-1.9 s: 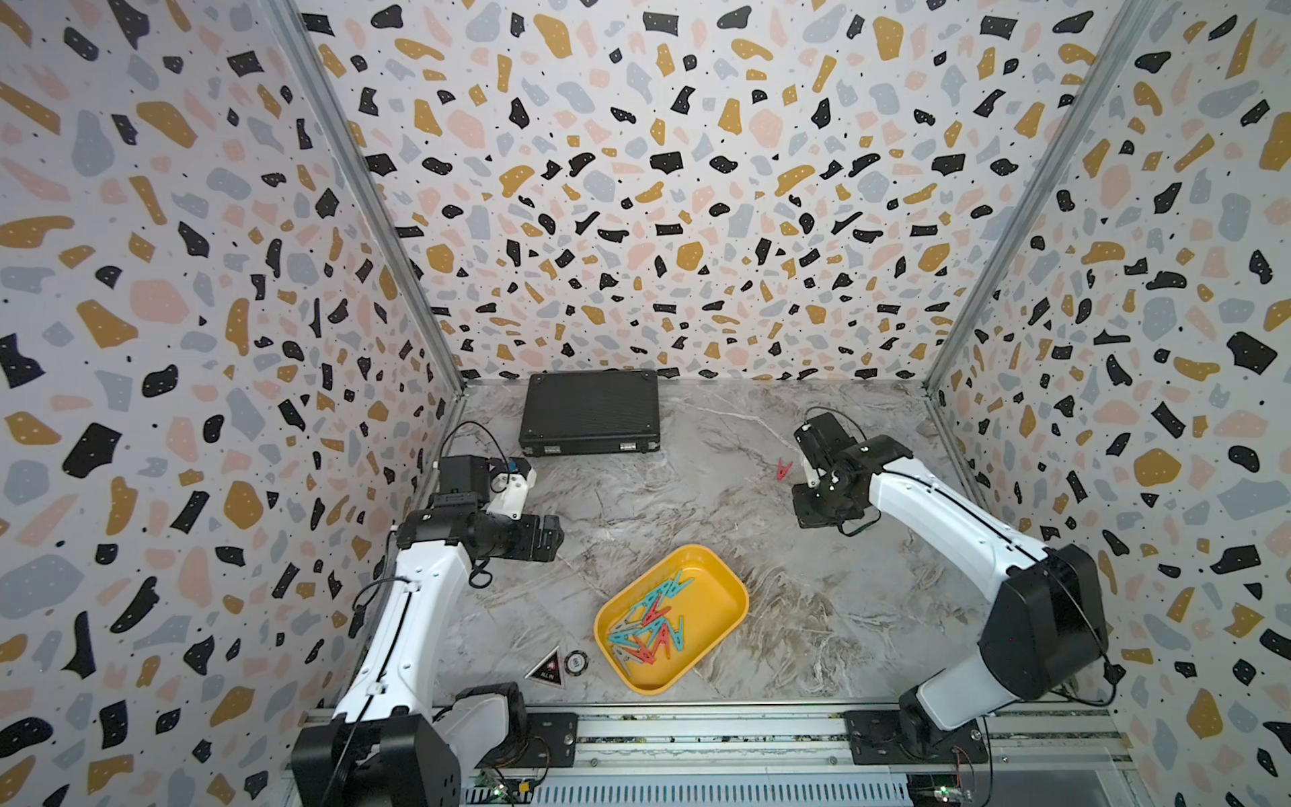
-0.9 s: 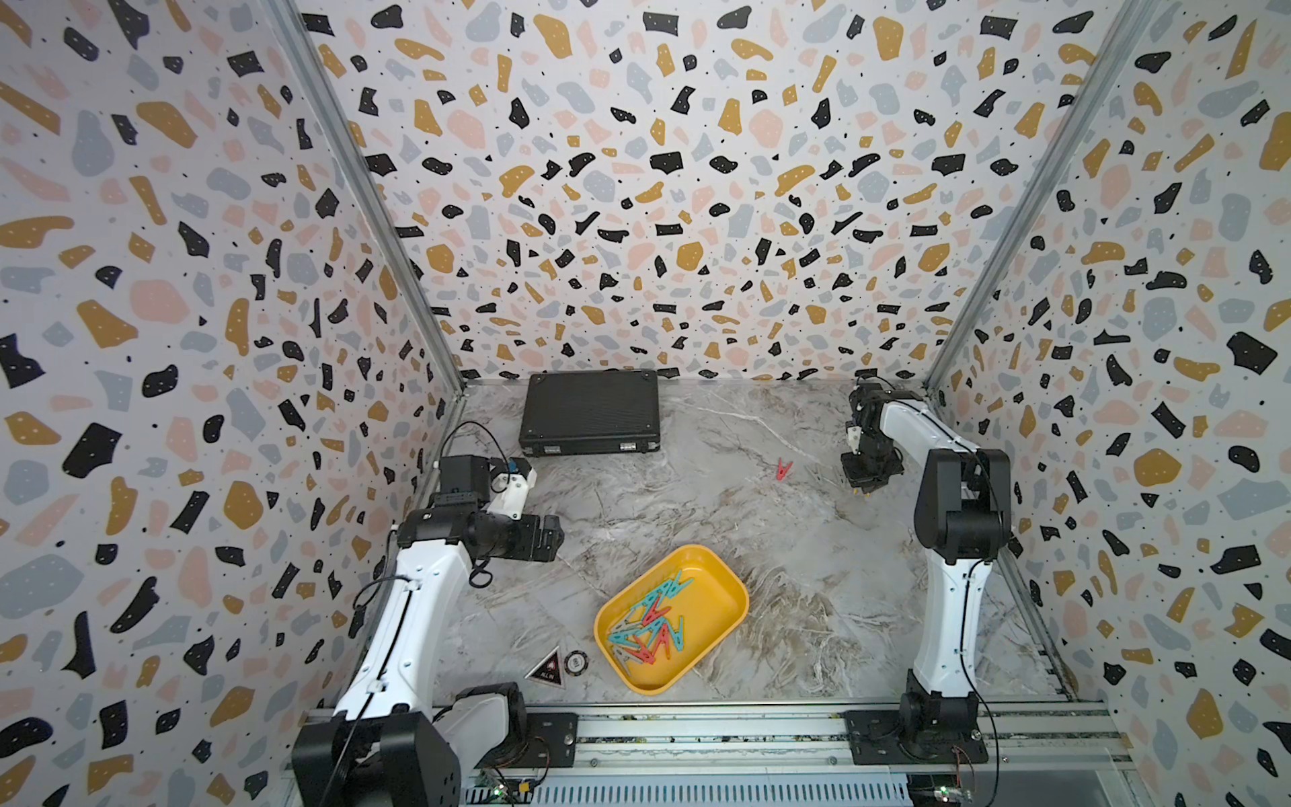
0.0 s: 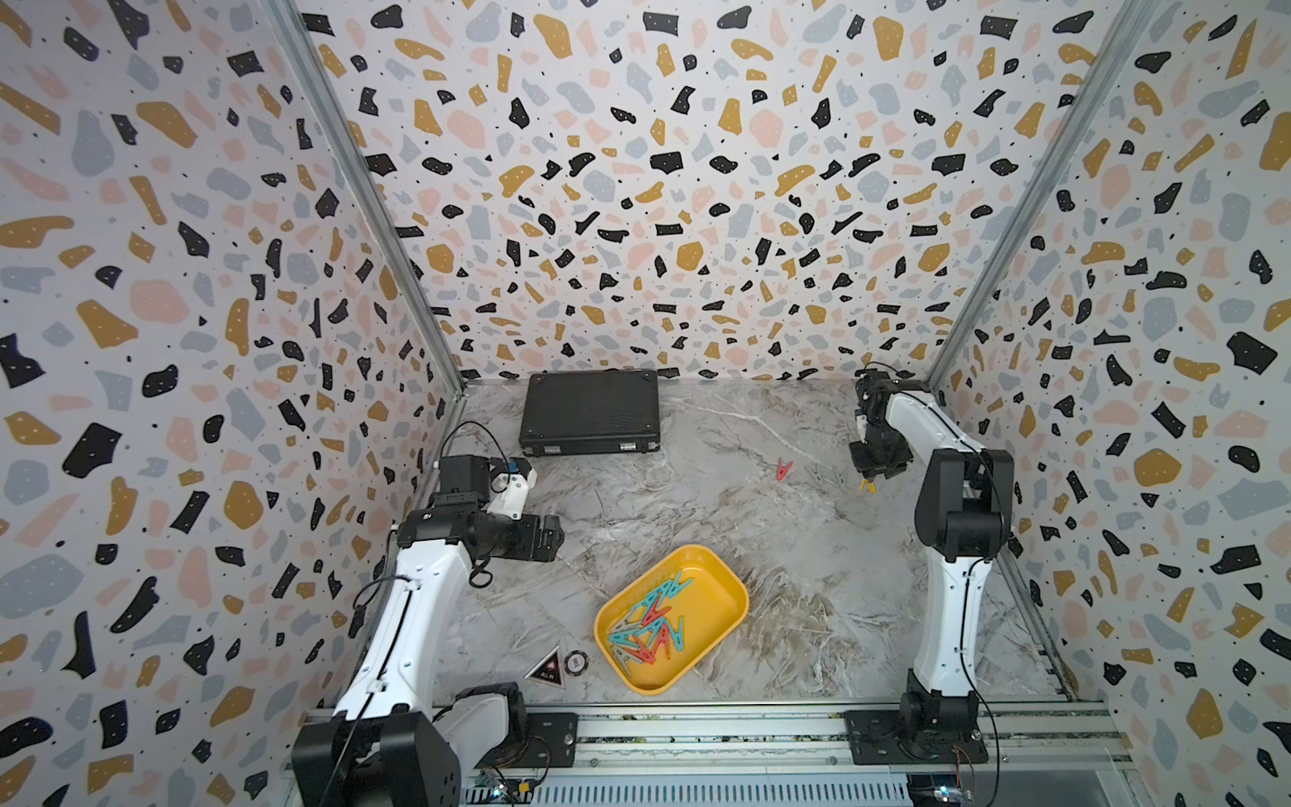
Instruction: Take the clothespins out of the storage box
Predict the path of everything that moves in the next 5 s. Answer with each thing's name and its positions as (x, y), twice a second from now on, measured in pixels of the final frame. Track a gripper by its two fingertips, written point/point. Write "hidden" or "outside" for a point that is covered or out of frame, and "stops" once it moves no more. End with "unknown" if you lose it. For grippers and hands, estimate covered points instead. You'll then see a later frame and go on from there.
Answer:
blue clothespin: (672, 589) (672, 589) (672, 589) (672, 589) (672, 589) (672, 589) (672, 589) (672, 589) (668, 587) (678, 587) (708, 539)
robot's right gripper: (870, 479)/(887, 476) (854, 470)/(873, 472) (759, 543)/(777, 539) (705, 601)/(724, 591) (681, 601)/(695, 587) (689, 607)/(697, 587) (679, 595)/(686, 575) (681, 604)/(687, 584) (684, 597)/(686, 591) (689, 596)/(690, 593) (720, 551)/(721, 549)

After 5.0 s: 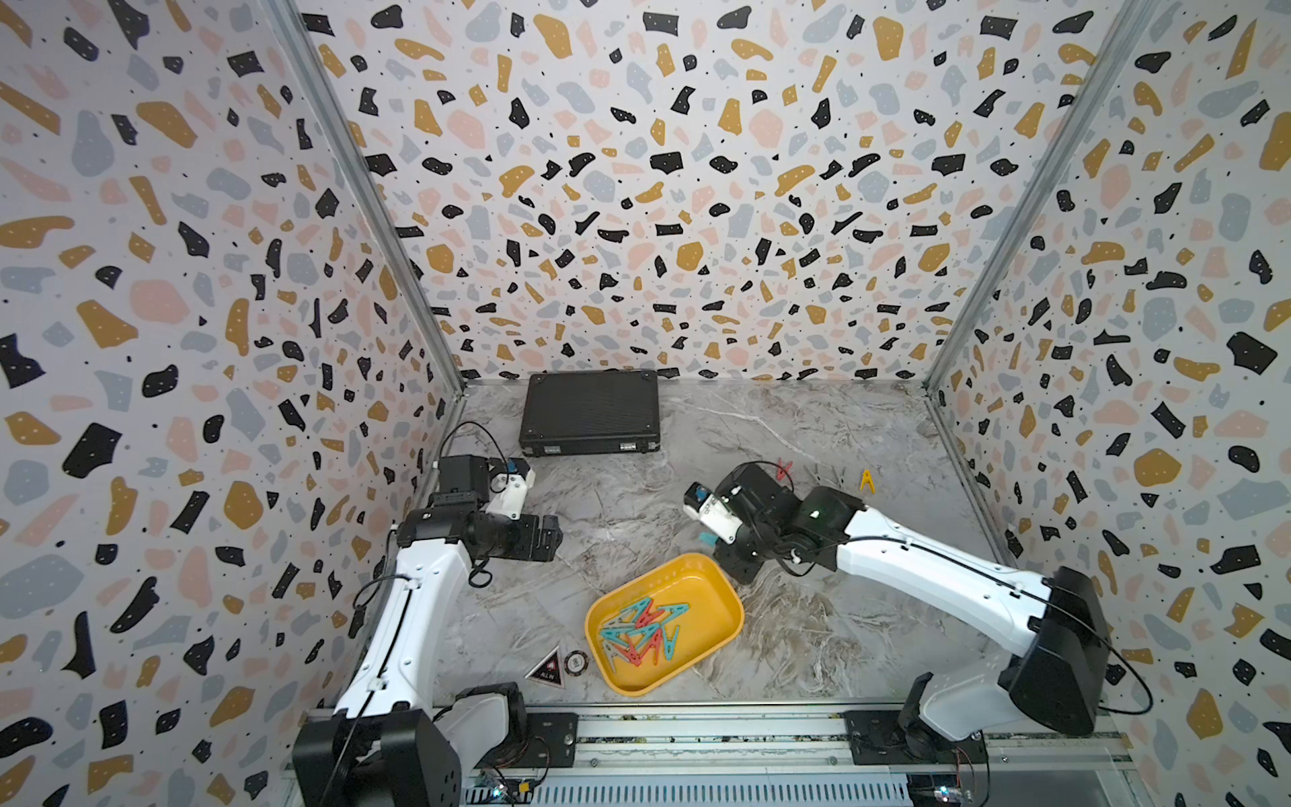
blue clothespin: (708, 539) hidden hidden hidden hidden (896, 478) hidden (896, 478) stops
robot's right gripper: (720, 551)/(721, 549) (840, 495)/(842, 495) (891, 474)/(894, 474) (899, 485)/(901, 486) (891, 483)/(897, 483) (890, 471)/(903, 472) (827, 474)/(844, 474) (711, 588)/(720, 572) (688, 633)/(692, 609) (679, 623)/(682, 594) (675, 623)/(678, 594)

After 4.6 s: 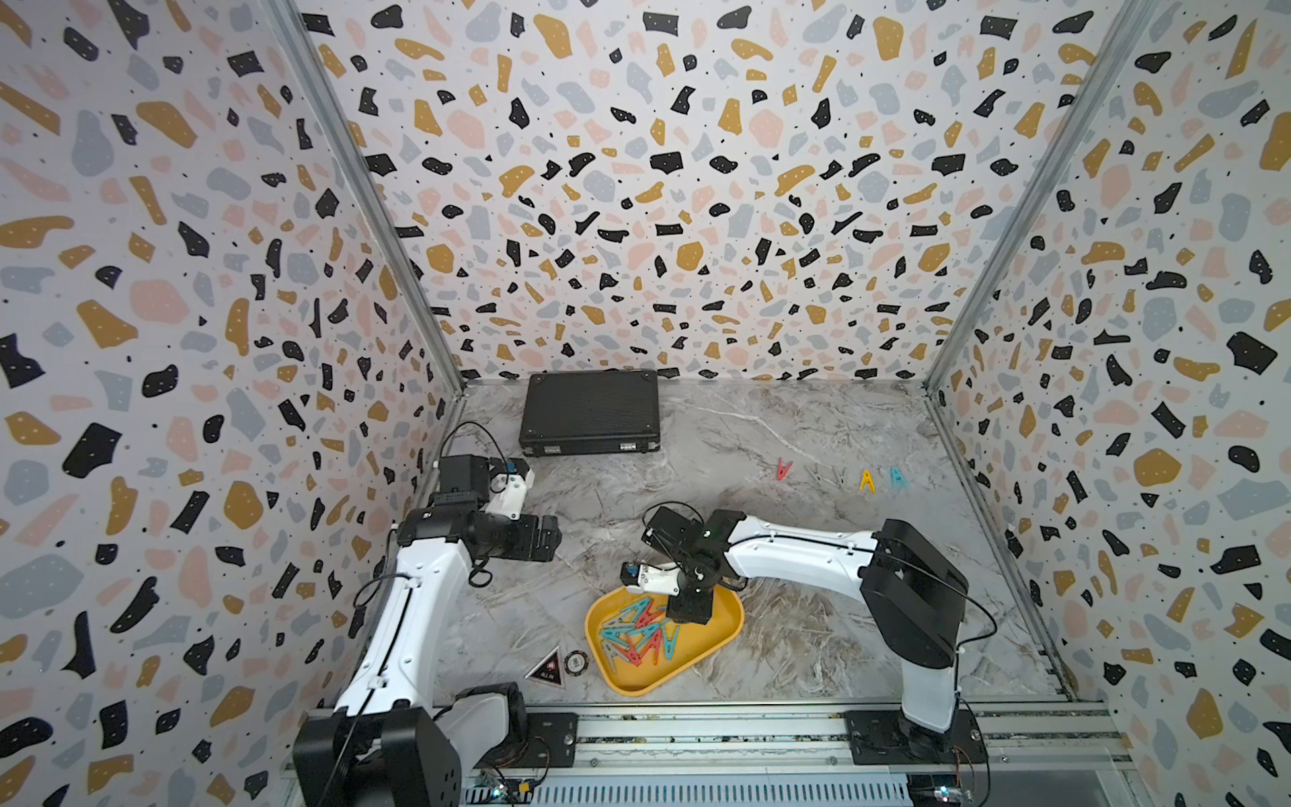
robot's right gripper: (677, 622)/(681, 593) (674, 621)/(678, 594) (676, 614)/(679, 594) (688, 608)/(689, 599) (691, 606)/(692, 600) (693, 598)/(694, 593) (705, 580)/(707, 575) (767, 531)/(771, 529) (792, 542)/(796, 542) (778, 528)/(782, 528) (768, 523)/(788, 526)

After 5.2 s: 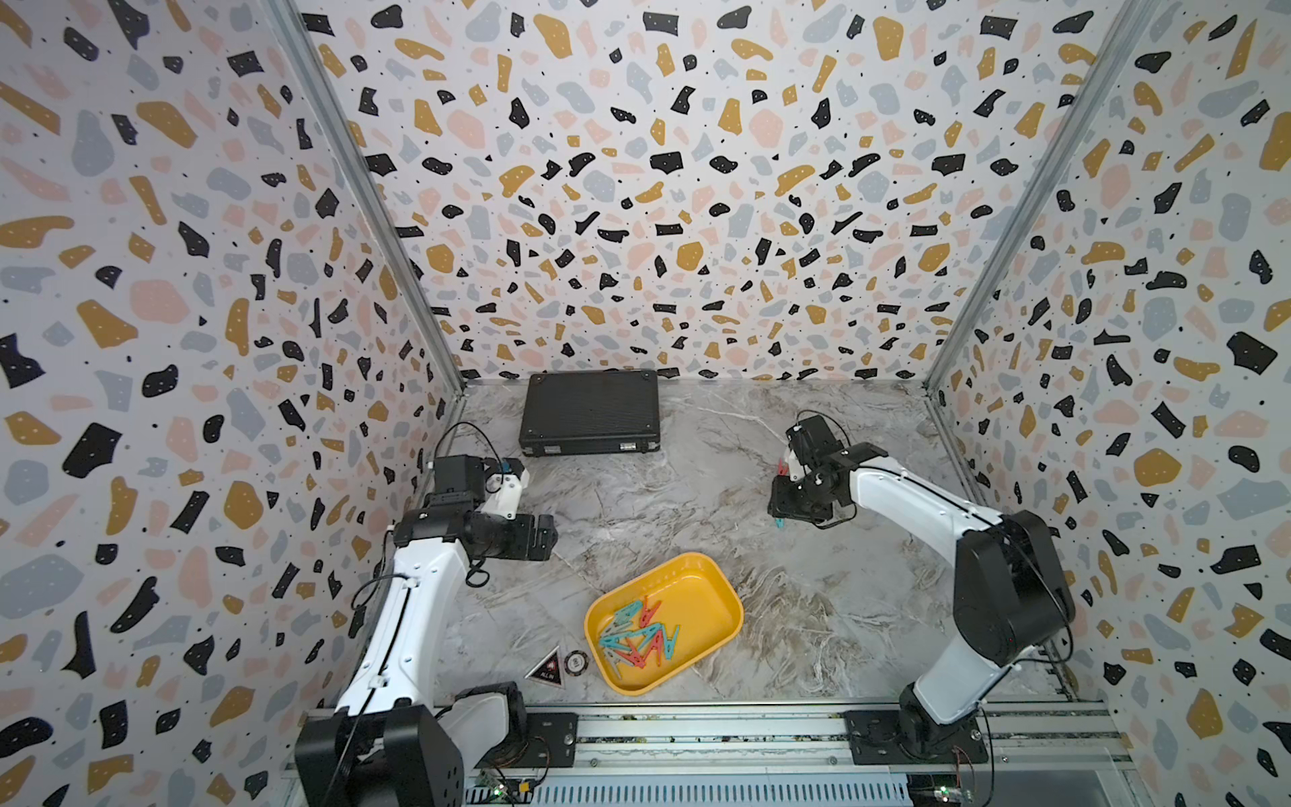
robot's right gripper: (769, 510)/(791, 514) (721, 538)/(740, 530) (670, 609)/(686, 594) (658, 594)/(680, 590) (652, 607)/(674, 607) (653, 606)/(673, 608) (654, 602)/(674, 604) (659, 598)/(677, 600) (664, 586)/(685, 587) (670, 610)/(684, 597) (664, 618)/(672, 601)

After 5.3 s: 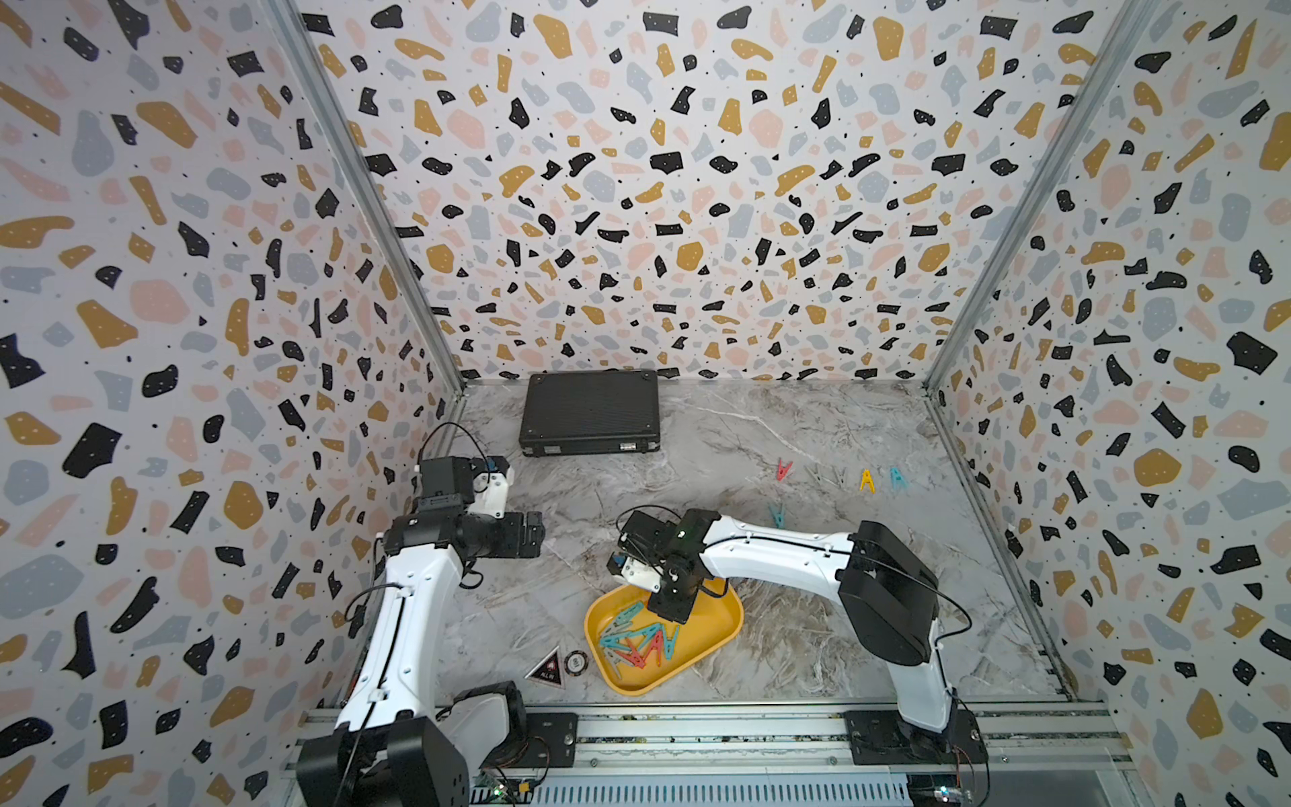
red clothespin: hidden hidden hidden hidden hidden hidden (648, 587) (754, 518) hidden hidden hidden
robot's right gripper: (666, 616)/(672, 599) (664, 615)/(668, 602) (665, 614)/(670, 599) (665, 610)/(670, 593) (667, 611)/(673, 594) (665, 607)/(667, 602) (665, 597)/(666, 595) (761, 538)/(762, 537) (824, 538)/(826, 538) (813, 529)/(814, 529) (800, 521)/(817, 526)

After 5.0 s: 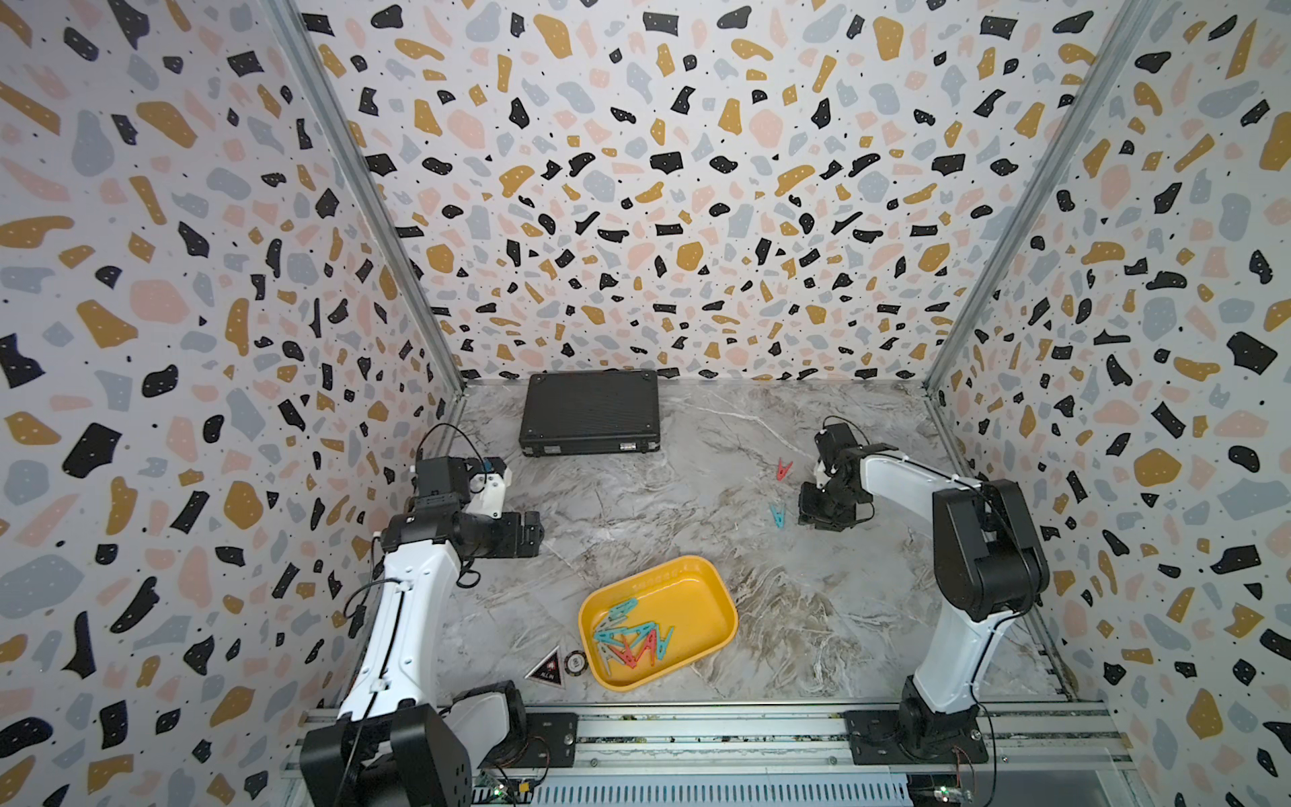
robot's right gripper: (800, 521)/(817, 526) (799, 495)/(816, 500) (706, 568)/(722, 557) (640, 632)/(654, 609) (636, 639)/(649, 614) (645, 620)/(654, 605) (656, 612)/(670, 594) (658, 617)/(675, 592) (658, 616)/(672, 594) (663, 611)/(669, 601) (662, 594)/(667, 586)

